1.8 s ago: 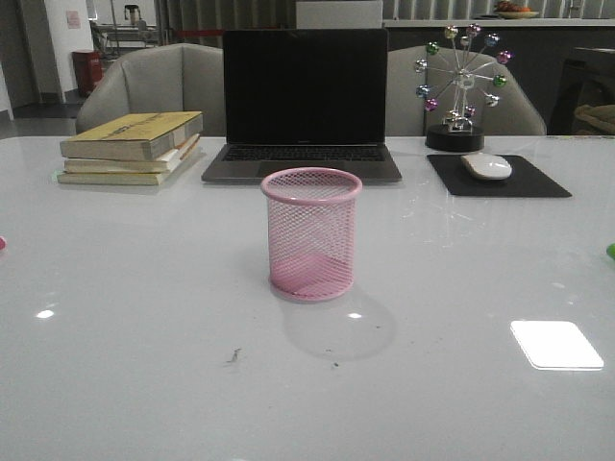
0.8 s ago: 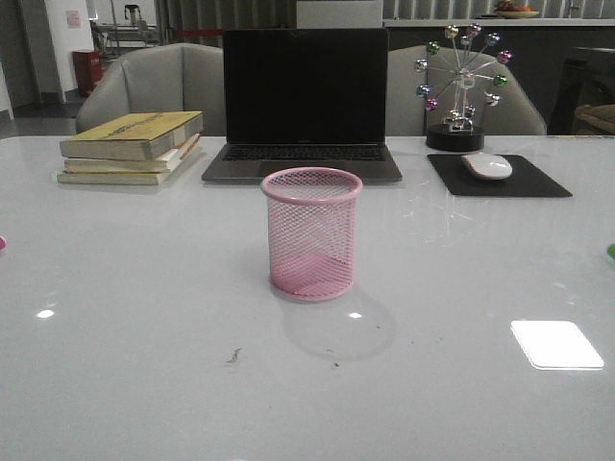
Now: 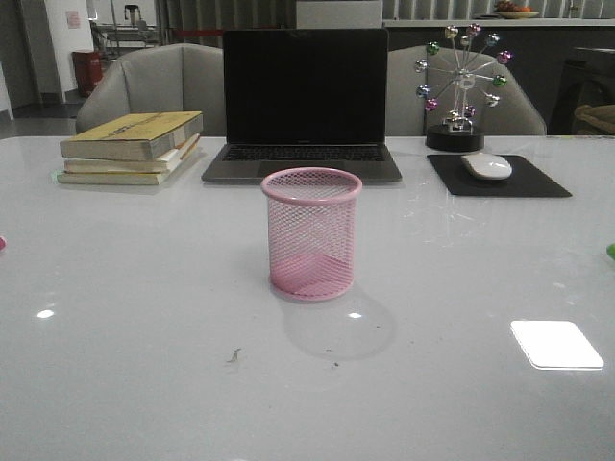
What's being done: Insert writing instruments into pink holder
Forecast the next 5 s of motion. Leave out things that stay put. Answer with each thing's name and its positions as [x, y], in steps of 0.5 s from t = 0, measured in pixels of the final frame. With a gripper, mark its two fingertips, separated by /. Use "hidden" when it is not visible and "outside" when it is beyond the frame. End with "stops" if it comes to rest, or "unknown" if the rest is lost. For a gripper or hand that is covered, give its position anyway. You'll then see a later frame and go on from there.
green marker pen: [612, 252] [612, 252] [612, 252] [612, 252] [612, 252] [612, 252] [612, 252] [613, 232] [560, 174] [425, 86] [353, 163]
robot's right gripper: outside outside outside outside outside [603, 270]/outside [613, 274]/outside outside [564, 154]/[594, 154] outside [291, 77]/[319, 75]

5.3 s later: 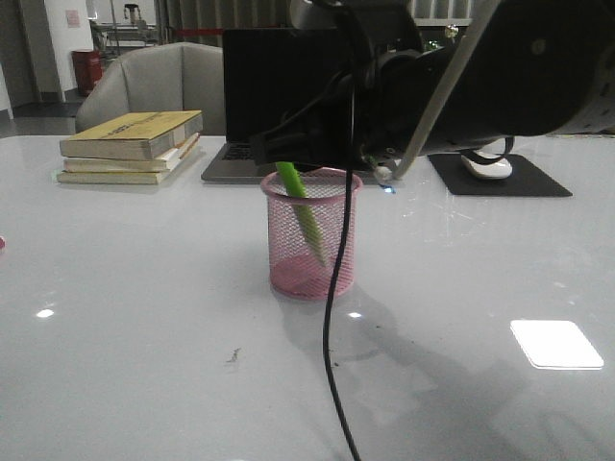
pink marker pen: [2, 244] [2, 244] [2, 244] [2, 244] [2, 244] [2, 244] hidden hidden hidden hidden [234, 47]
robot's left gripper: outside outside outside outside outside outside outside outside outside [49, 8]/[72, 7] outside
robot's right gripper: [282, 151]/[324, 144] [411, 44]/[464, 41] outside outside stops

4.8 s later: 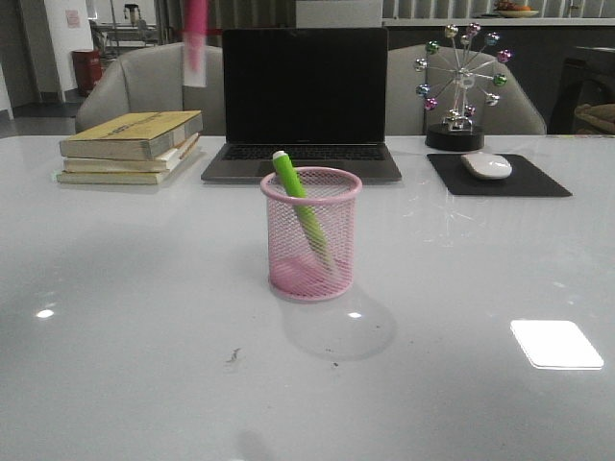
pink marker pen: [195, 27] [301, 83] [308, 130] [314, 177] [321, 222] stops
robot's left gripper: outside [312, 24]/[334, 20] [330, 94]/[366, 91] [327, 58]/[383, 62] outside outside outside outside outside outside outside

